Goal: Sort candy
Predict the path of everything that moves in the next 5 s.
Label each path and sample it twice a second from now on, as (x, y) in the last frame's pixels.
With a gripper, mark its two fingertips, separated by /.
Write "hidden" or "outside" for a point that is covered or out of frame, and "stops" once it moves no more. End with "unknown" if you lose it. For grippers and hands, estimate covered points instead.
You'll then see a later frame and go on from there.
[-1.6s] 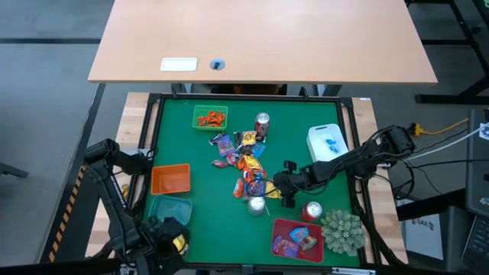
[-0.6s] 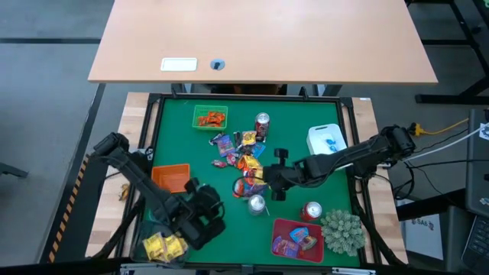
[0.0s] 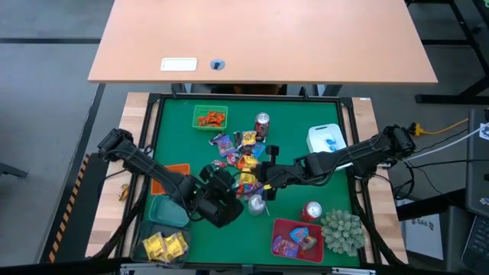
yellow candy packet: (248, 177) (245, 178) (242, 179) (234, 189) hidden (177, 244) (174, 243) stops
robot's left gripper: (235, 182)/(239, 187) (238, 176)/(242, 181) (240, 178)/(240, 178) (229, 189)/(229, 189) (192, 226)/(192, 226) (163, 247)/(163, 247) (153, 248)/(155, 250) (158, 242)/(163, 250) (160, 241)/(166, 249) stops
robot's right gripper: (252, 170)/(252, 170) (248, 170)/(248, 170) (247, 174)/(247, 174) (247, 178)/(248, 171) (248, 165)/(249, 157) (245, 161)/(248, 154) (245, 162)/(248, 155) (246, 165)/(249, 158) (248, 163)/(250, 156) (248, 165)/(251, 158) (250, 166)/(252, 160)

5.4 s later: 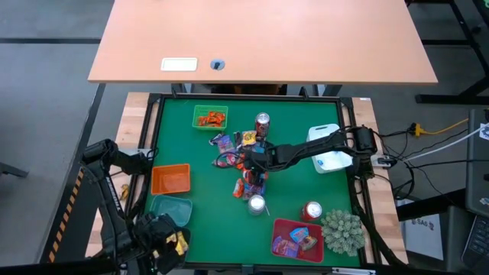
yellow candy packet: hidden (246, 164) (231, 174) (221, 191) (220, 194) (220, 200) (208, 220) (189, 239) (182, 240) (177, 240) (177, 240)
robot's left gripper: (171, 235)/(176, 243) (192, 218)/(195, 228) (209, 196)/(212, 205) (216, 193)/(218, 203) (218, 191)/(219, 199) (218, 196)/(218, 196) (198, 225)/(198, 225) (167, 250)/(167, 250) (156, 251)/(157, 253) (157, 247)/(162, 254) (160, 246)/(165, 253)
robot's right gripper: (254, 164)/(254, 163) (252, 160)/(252, 159) (232, 179)/(232, 179) (224, 194)/(224, 194) (224, 197)/(224, 197) (225, 198)/(223, 193) (247, 195)/(243, 187) (267, 194)/(264, 187) (276, 183)/(275, 176) (271, 179)/(270, 172) (268, 175)/(268, 168)

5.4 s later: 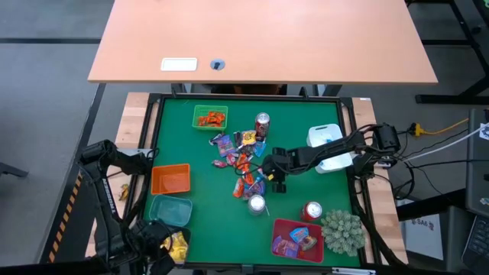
red-orange wrapped candy: (264, 174) (263, 174) (257, 168) (242, 143) (226, 120) (217, 111) (215, 117) stops
robot's left gripper: (163, 244)/(168, 251) (169, 236)/(173, 243) (190, 213)/(194, 221) (205, 191)/(209, 199) (211, 176)/(215, 184) (213, 174)/(217, 182) (213, 174)/(217, 181) (214, 168)/(216, 175) (217, 168)/(217, 171) (218, 160)/(219, 164) (219, 161)/(220, 169)
robot's right gripper: (269, 176)/(269, 171) (268, 174)/(268, 173) (267, 170)/(267, 170) (247, 144)/(247, 144) (229, 116)/(229, 116) (222, 114)/(222, 113) (222, 115)/(225, 110) (239, 110)/(241, 103) (272, 111)/(273, 104) (281, 119)/(283, 112) (294, 124)/(296, 117)

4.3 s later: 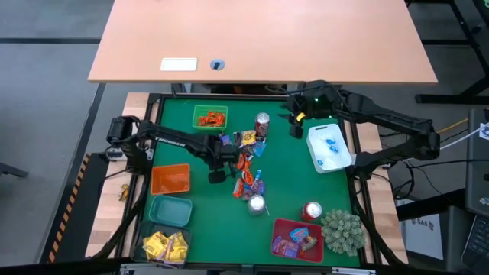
robot's left gripper: (219, 160)/(219, 163) (219, 161)/(220, 169) (219, 162)/(220, 168) (218, 166)/(218, 167) (195, 177)/(195, 178) (171, 172)/(172, 175) (172, 171)/(174, 177) (203, 172)/(204, 179) (234, 170)/(232, 177) (237, 181)/(240, 187) (239, 187)/(243, 192)
robot's right gripper: (279, 115)/(281, 108) (288, 122)/(290, 115) (299, 129)/(301, 123) (295, 143)/(296, 137) stops

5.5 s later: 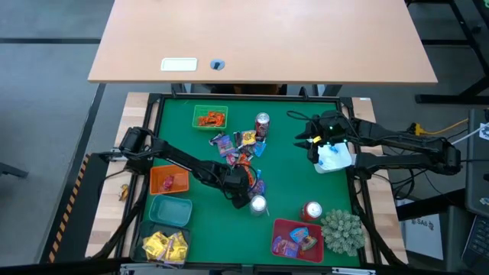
blue candy packet: (258, 148) (258, 148) (258, 148) (258, 148) (258, 148) (258, 148) (258, 148) (256, 148) (255, 150) (267, 181) (279, 212)
robot's left gripper: (239, 188)/(241, 190) (237, 185)/(237, 185) (229, 149)/(229, 149) (218, 116)/(218, 116) (214, 110)/(216, 112) (213, 109)/(216, 113) (213, 109)/(216, 113) (213, 109)/(216, 113) (213, 109)/(216, 113) (215, 111)/(218, 115) (224, 117)/(227, 120)
robot's right gripper: (294, 145)/(295, 139) (294, 145)/(295, 139) (288, 143)/(289, 137) (276, 145)/(277, 139) (264, 147)/(264, 141) (257, 150)/(259, 145) (256, 152)/(257, 147) (255, 153)/(256, 150) (260, 154)/(260, 153) (268, 157)/(268, 157) (282, 205)/(281, 204)

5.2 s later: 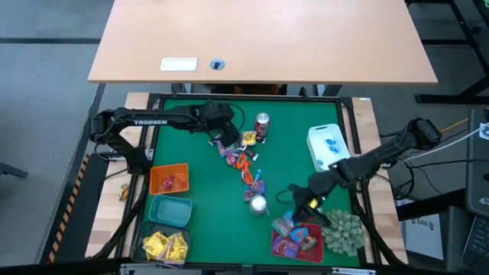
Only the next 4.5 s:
blue candy packet: (284, 225) (297, 242) stops
robot's left gripper: (229, 120)/(232, 124) (234, 129)/(236, 133) (232, 134)/(234, 139) (223, 136)/(226, 139) (222, 143)/(225, 146) (220, 148)/(223, 151) (222, 149)/(222, 149) (235, 147)/(235, 147) (250, 154)/(250, 154) (261, 171)/(261, 171)
robot's right gripper: (292, 223)/(292, 223) (307, 240)/(306, 239) (310, 242)/(305, 235) (310, 242)/(304, 235) (310, 242)/(304, 235) (310, 242)/(304, 235) (299, 233)/(295, 225) (285, 216)/(281, 206) (275, 184)/(276, 174) (272, 180)/(272, 170)

